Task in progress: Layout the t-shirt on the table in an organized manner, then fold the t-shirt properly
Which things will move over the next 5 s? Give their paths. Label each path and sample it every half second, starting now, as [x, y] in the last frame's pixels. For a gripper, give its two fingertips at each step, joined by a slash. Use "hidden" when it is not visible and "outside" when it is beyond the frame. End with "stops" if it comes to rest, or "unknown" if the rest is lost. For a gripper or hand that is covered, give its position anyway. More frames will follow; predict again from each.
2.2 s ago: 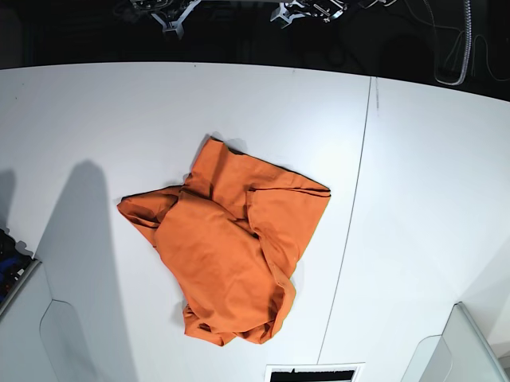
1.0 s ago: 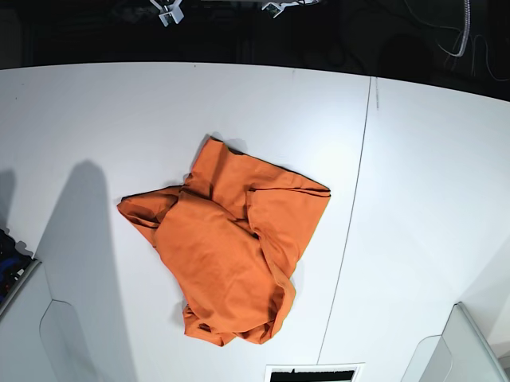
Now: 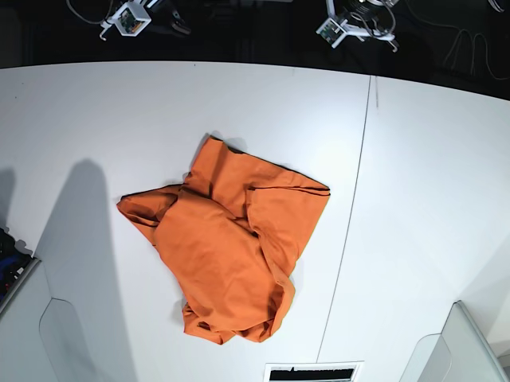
orange t-shirt: [231, 239] [231, 239] [231, 239] [231, 239] [231, 239] [220, 229] [221, 229] [221, 229] [221, 229] [200, 224] [169, 219]
robot's left gripper: [324, 40]/[315, 32] [370, 173]/[336, 152] [315, 226]/[284, 204] [275, 220]/[247, 201] [245, 202]/[243, 201] [352, 255]/[350, 255] [371, 201]/[360, 197] [357, 223]/[346, 217] [333, 197]/[323, 191] [386, 211]/[385, 211] [333, 213]/[315, 195]
robot's right gripper: [183, 29]/[180, 32] [180, 160]/[161, 167] [176, 216]/[152, 217] [187, 213]/[164, 212] [180, 217]/[178, 217] [127, 232]/[125, 232] [112, 211]/[85, 202] [66, 212]/[42, 199] [104, 217]/[95, 215] [45, 246]/[44, 246] [58, 244]/[57, 244]

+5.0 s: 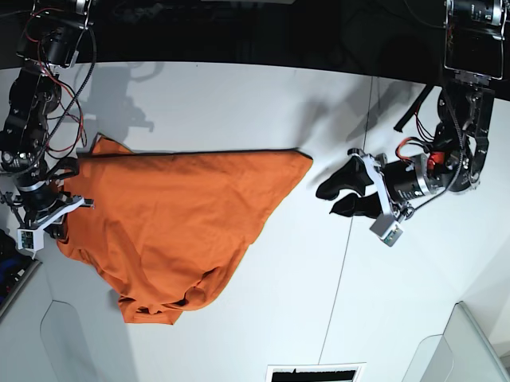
orange t-shirt: [169, 219] [168, 219] [193, 212] [209, 208] [209, 208] [208, 207] [203, 204] [199, 200] [204, 200] [215, 201] [219, 199]
robot's left gripper: [333, 213]/[315, 195] [297, 173]/[279, 154] [361, 194]/[360, 193] [367, 221]/[351, 204] [274, 153]/[261, 128] [211, 127]/[198, 100] [197, 132]/[184, 110] [202, 112]/[202, 110] [275, 97]/[274, 96] [308, 107]/[307, 105] [315, 116]/[315, 115]
robot's right gripper: [58, 244]/[57, 244] [61, 235]/[60, 235] [36, 251]/[35, 251] [59, 251]/[30, 245] [56, 208]/[28, 199] [74, 197]/[48, 188] [73, 201]/[48, 192] [51, 201]/[50, 200] [40, 216]/[12, 209] [53, 212]/[24, 202] [73, 173]/[43, 166]

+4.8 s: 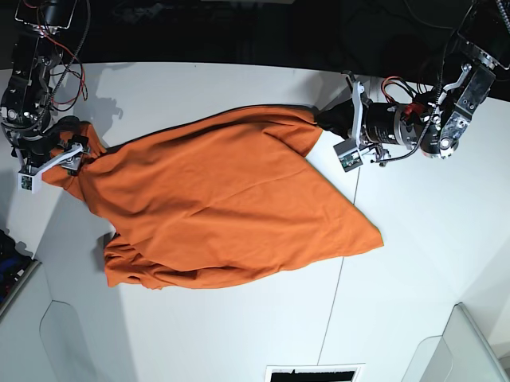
orange t-shirt: [220, 201] [218, 197] [218, 197] [219, 200] [217, 199] [216, 190] stops
robot's left gripper: [315, 117]/[314, 115] [318, 117]/[317, 115] [316, 117]/[316, 115] [336, 118]/[335, 116] [379, 123]/[379, 121] [380, 126]/[376, 115] [380, 134]/[371, 111] [397, 181]/[385, 159] [374, 194]/[359, 175] [351, 172]/[337, 154] [326, 149]/[311, 136]
robot's right gripper: [72, 175]/[43, 167] [82, 159]/[51, 154] [79, 147]/[54, 142] [51, 161]/[48, 161] [11, 200]/[9, 200] [18, 173]/outside outside outside [52, 231]/[36, 225] [77, 214]/[60, 210] [78, 211]/[77, 210]

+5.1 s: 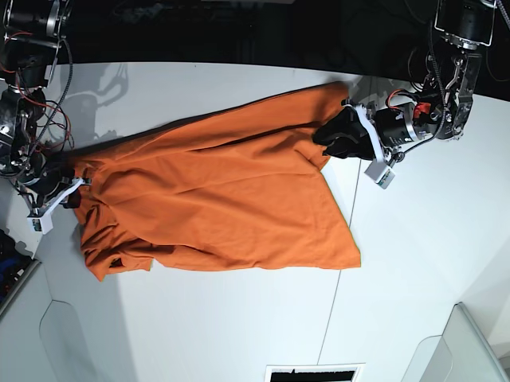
orange t-shirt: [216, 190] [205, 189] [205, 189] [205, 189] [205, 189] [205, 189] [205, 189] [205, 189] [204, 189] [195, 186] [182, 173]
robot's left gripper: [329, 149]/[314, 136] [338, 150]/[323, 137] [339, 150]/[324, 137] [339, 151]/[325, 137] [337, 148]/[322, 135] stops
robot's right gripper: [73, 211]/[73, 211] [42, 221]/[24, 218] outside outside [11, 139]/outside [32, 156]/[20, 144] [47, 184]/[27, 178] [16, 212]/outside [48, 182]/[32, 178] [18, 172]/[16, 171] [27, 128]/[7, 126]

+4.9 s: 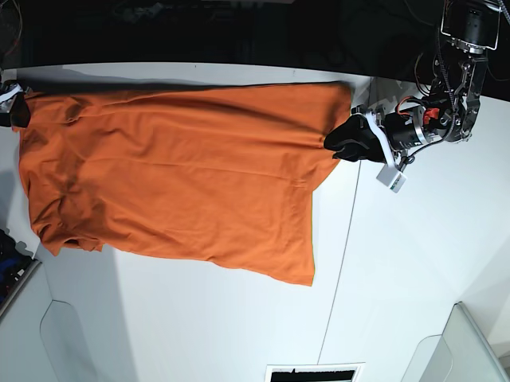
orange t-shirt: [182, 174] [182, 170] [182, 169] [182, 169] [190, 177] [199, 192] [201, 198] [200, 198] [200, 198] [195, 197] [189, 196]
robot's left gripper: [337, 144]/[322, 132] [337, 145]/[323, 133] [340, 169]/[325, 153] [330, 186]/[314, 172] [318, 176]/[304, 167] [338, 217]/[323, 211] [320, 207]/[306, 195] [317, 171]/[303, 159] [318, 171]/[304, 159] stops
robot's right gripper: [19, 134]/[8, 132] [13, 151]/outside [22, 188]/[15, 186] [38, 173]/[38, 173] [85, 184]/[84, 184] [89, 224]/[89, 224] [74, 217]/[55, 217] [44, 183]/[25, 183] [36, 171]/[31, 171] [13, 167]/[12, 167] [11, 138]/[10, 138]

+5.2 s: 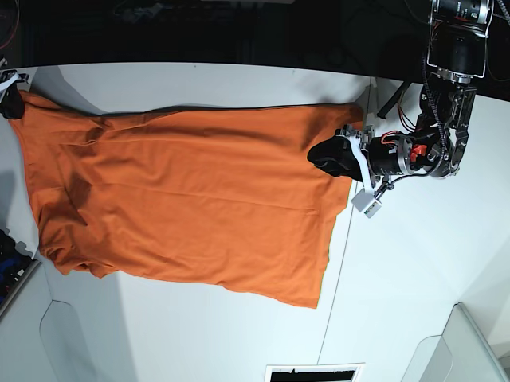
orange t-shirt: [187, 195] [186, 193] [186, 193] [186, 193] [186, 193] [185, 192] [183, 190] [184, 189] [184, 189] [187, 186] [190, 185]
robot's left gripper: [321, 169]/[307, 157] [320, 168]/[306, 156] [319, 169]/[305, 157] [319, 166]/[305, 154] [320, 166]/[306, 154] [322, 167]/[307, 155] [322, 167]/[308, 155] [321, 171]/[307, 159] [336, 233]/[320, 220] [324, 234]/[308, 228] [344, 194]/[333, 189]
robot's right gripper: [15, 122]/[14, 122] [14, 138]/[0, 137] [46, 127]/[30, 126] [42, 133]/[35, 133] [40, 133]/[40, 133] [50, 114]/[50, 114] [62, 83]/[41, 91] [16, 183]/outside [20, 229]/[5, 220] [67, 217]/[60, 217] [64, 191]/[57, 191]

